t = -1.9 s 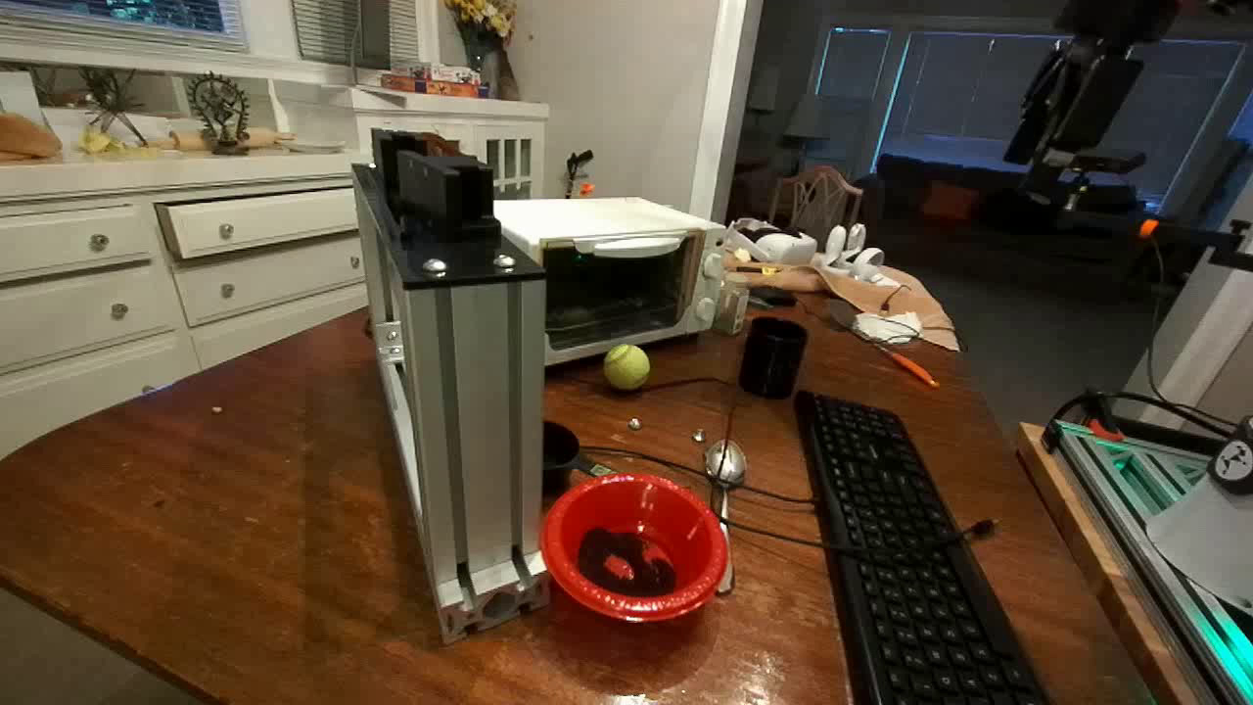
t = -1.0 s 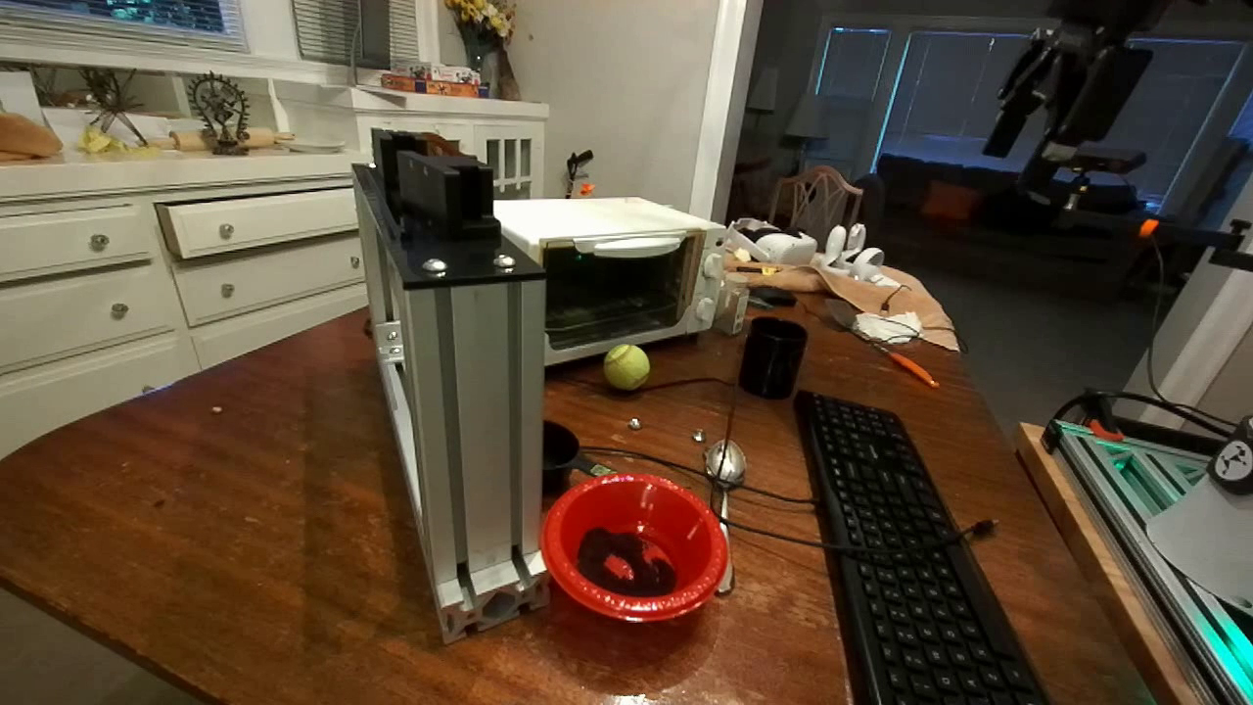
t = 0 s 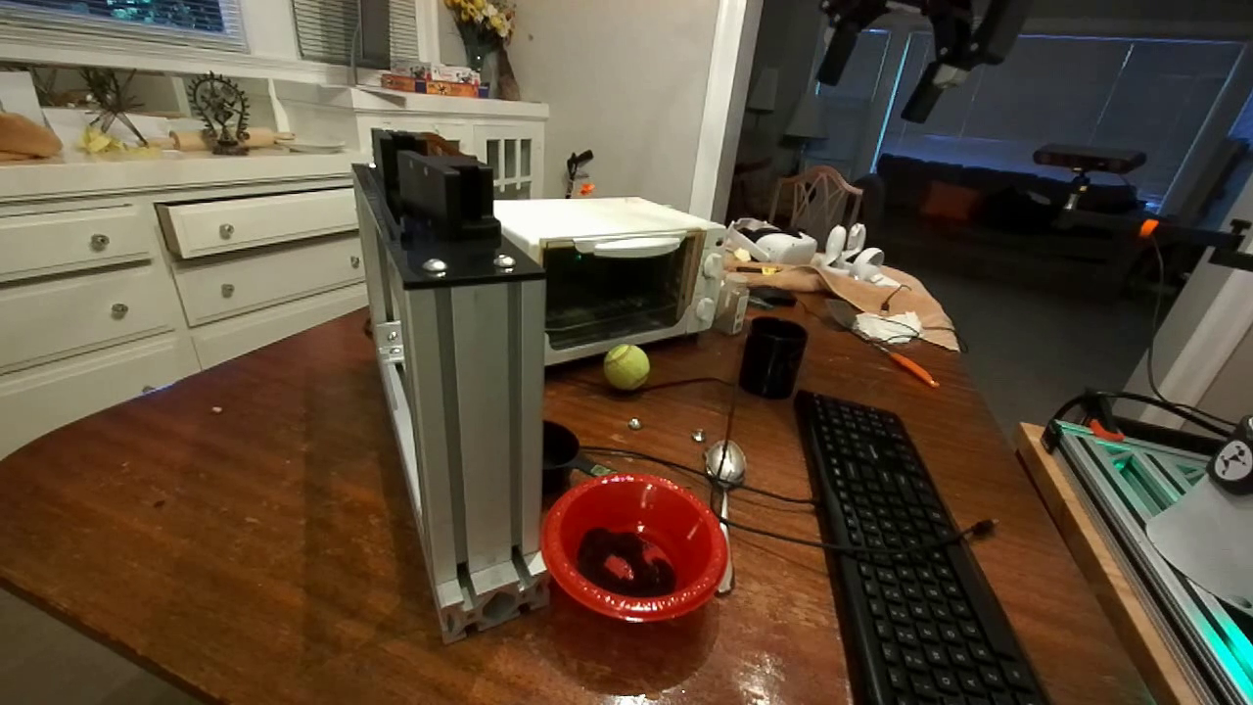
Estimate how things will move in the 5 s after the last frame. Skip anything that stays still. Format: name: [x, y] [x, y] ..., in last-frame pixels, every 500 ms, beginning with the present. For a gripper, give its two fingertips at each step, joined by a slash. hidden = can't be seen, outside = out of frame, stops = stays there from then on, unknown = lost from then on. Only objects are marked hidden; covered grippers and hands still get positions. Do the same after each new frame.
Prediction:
gripper: [824, 83]/[904, 119] [713, 30]/[792, 74] [689, 26]/[767, 70] [670, 23]/[749, 68] [616, 53]/[690, 99] [554, 64]/[621, 109] [494, 83]/[553, 128] [465, 98]/[522, 142] [453, 108]/[515, 153] [454, 128]/[516, 172] [443, 141]/[504, 185]

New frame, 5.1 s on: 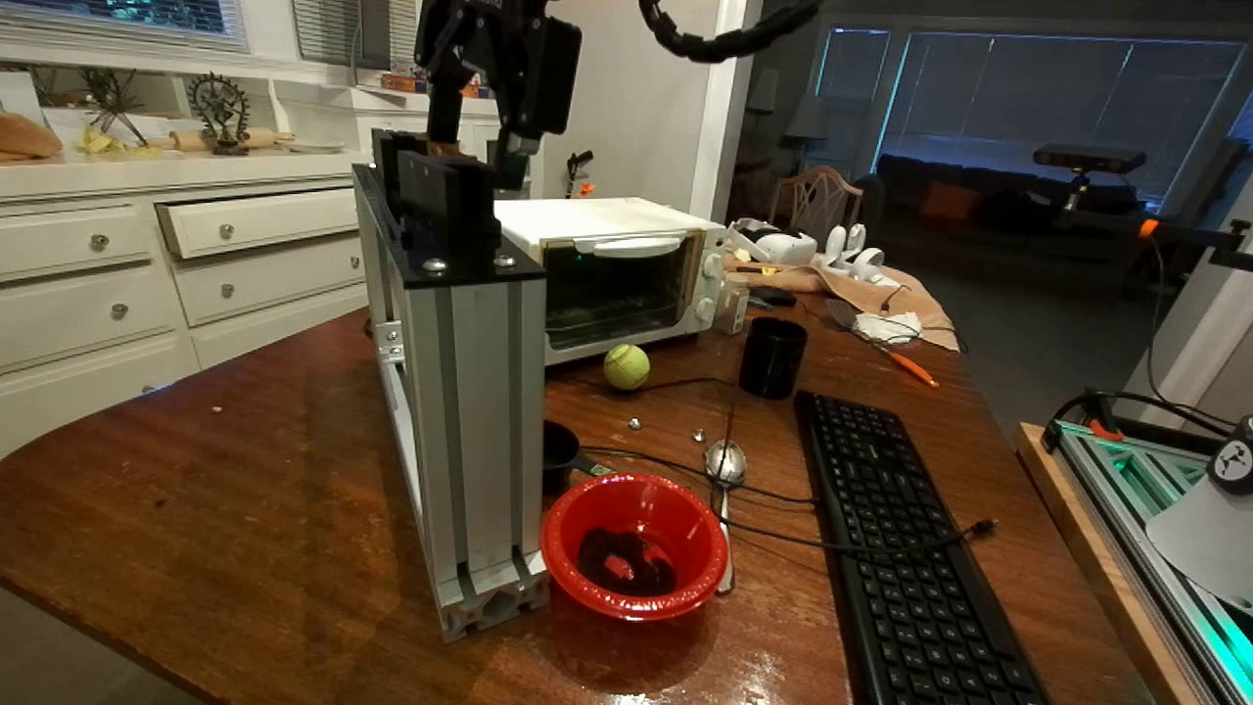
teal spoon with black block handle: [446, 235] [446, 235] [446, 235] [446, 235] [446, 235] [446, 234] [445, 233] [445, 232] [444, 223] [478, 222] [555, 235]
gripper: [442, 143]/[502, 187] [436, 154]/[490, 194] [439, 161]/[493, 200] [433, 166]/[484, 204] [433, 174]/[478, 206] [430, 168]/[475, 201] [425, 174]/[463, 203] [430, 180]/[459, 202] [434, 178]/[459, 196] [464, 163]/[491, 179] [540, 178]/[568, 192]

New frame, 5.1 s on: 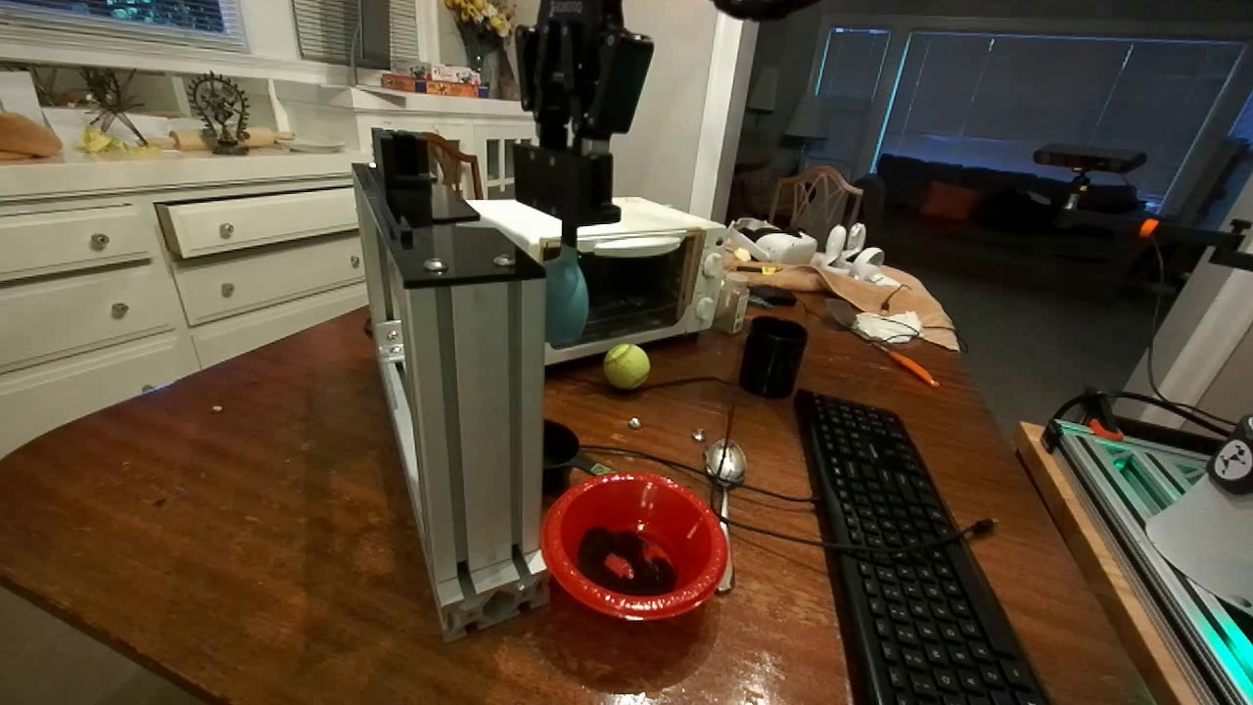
teal spoon with black block handle: [566, 237] [626, 263] [644, 300] [659, 339] [670, 380] [650, 422] [629, 470] [630, 474] [634, 476] [640, 476] [646, 476]
gripper: [554, 177]/[583, 191] [624, 199]/[658, 210] [633, 207]/[667, 218] [652, 254]/[687, 266] [666, 319]/[703, 331] [650, 359]/[688, 376] [629, 402]/[666, 425] [628, 413]/[665, 436] [630, 413]/[667, 436] [634, 420]/[671, 443] [640, 418]/[679, 440]

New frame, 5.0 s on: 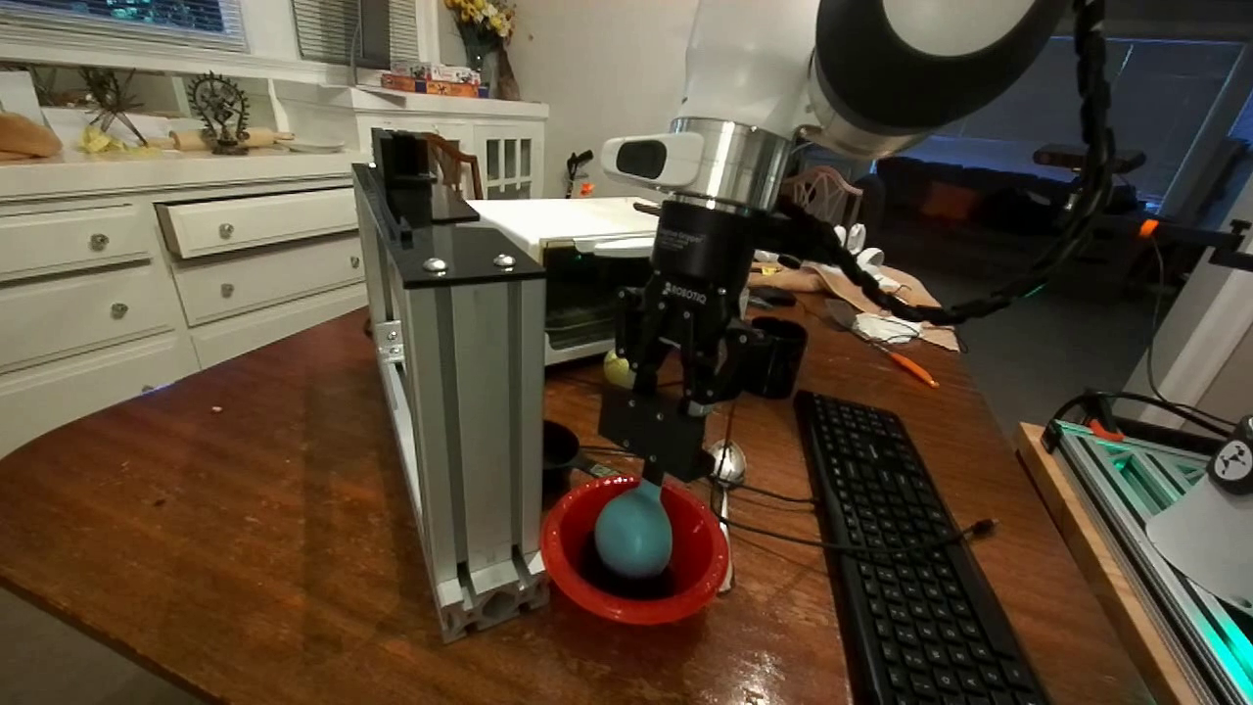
teal spoon with black block handle: [646, 476] [666, 469] [690, 453] [697, 442] [678, 446] [640, 476] [635, 483] [651, 495] [675, 488] [708, 470] [730, 454]
red plastic bowl: [634, 550] [648, 542] [652, 542] [652, 542] [652, 542] [649, 545] [641, 551] [638, 555] [644, 551] [666, 547] [685, 544]
gripper: [640, 418]/[679, 440] [656, 411]/[696, 432] [674, 394]/[716, 414] [676, 381]/[721, 401] [660, 377]/[706, 400] [629, 412]/[668, 437] [630, 421]/[666, 446] [649, 437]/[687, 460] [674, 427]/[713, 446] [700, 411]/[742, 427] [713, 395]/[757, 411]

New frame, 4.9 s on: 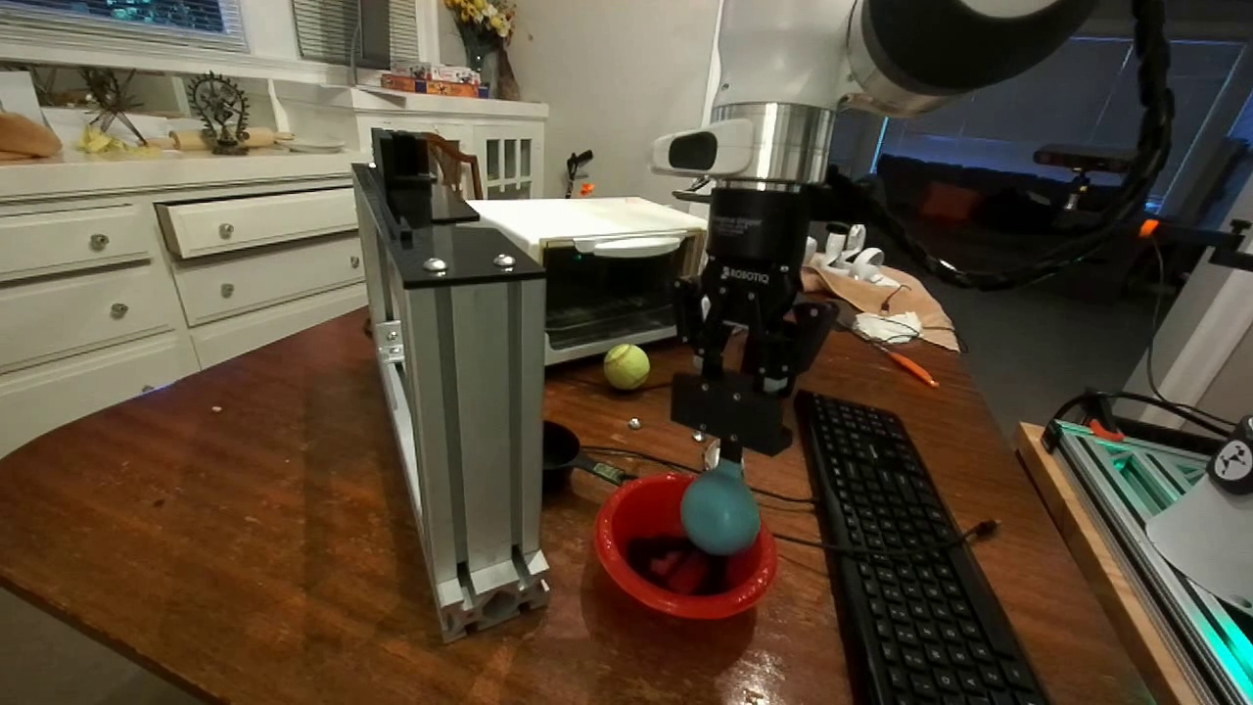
teal spoon with black block handle: [726, 460] [740, 438] [753, 416] [772, 376] [790, 307] [783, 273] [781, 251] [781, 241] [786, 231] [802, 226] [812, 230]
gripper: [711, 400]/[755, 416] [709, 380]/[757, 398] [713, 359]/[764, 378] [749, 317]/[808, 333] [764, 243]/[822, 259] [754, 205]/[808, 221] [762, 196]/[814, 211] [760, 191]/[809, 206] [766, 176]/[809, 188] [785, 176]/[825, 187] [799, 180]/[837, 190]

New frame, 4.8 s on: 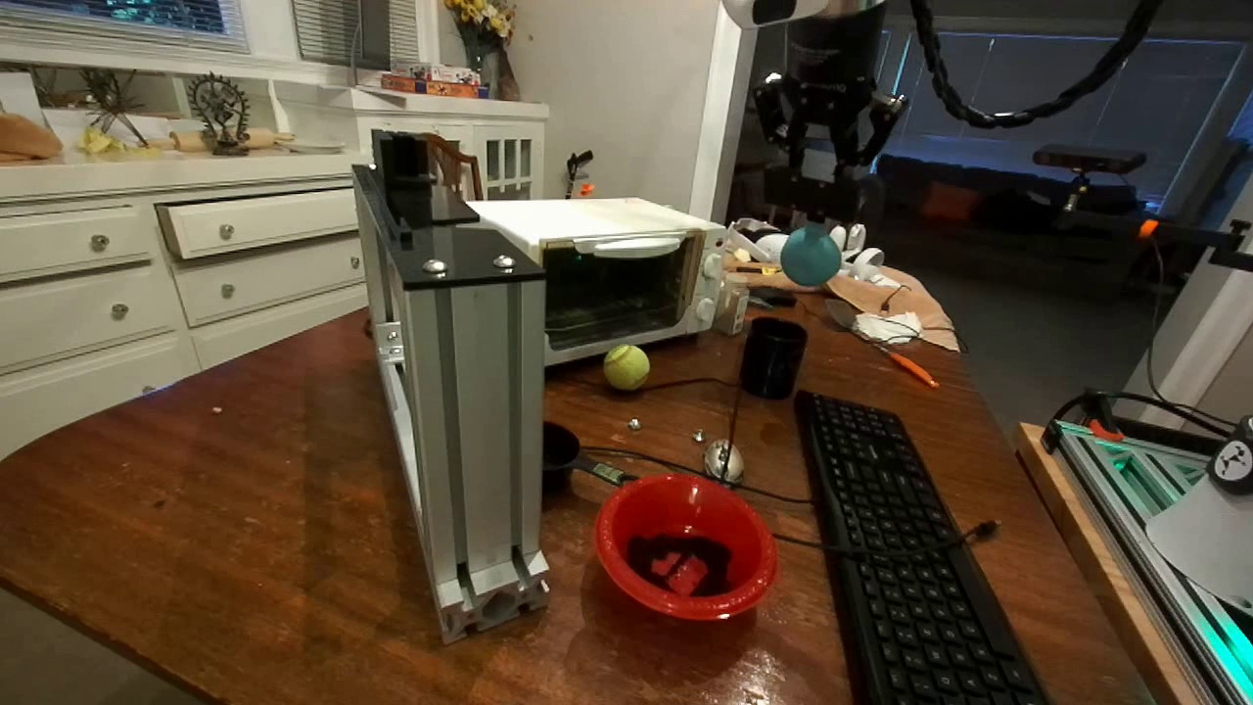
teal spoon with black block handle: [812, 223] [811, 239] [810, 255] [808, 269] [805, 274] [803, 268] [803, 272] [804, 279] stops
gripper: [796, 178]/[834, 188] [795, 189]/[831, 201] [800, 214]/[833, 227] [799, 232]/[826, 246] [802, 234]/[825, 250] [805, 227]/[824, 244] [802, 236]/[818, 254] [807, 242]/[820, 262] [823, 242]/[834, 262] stops

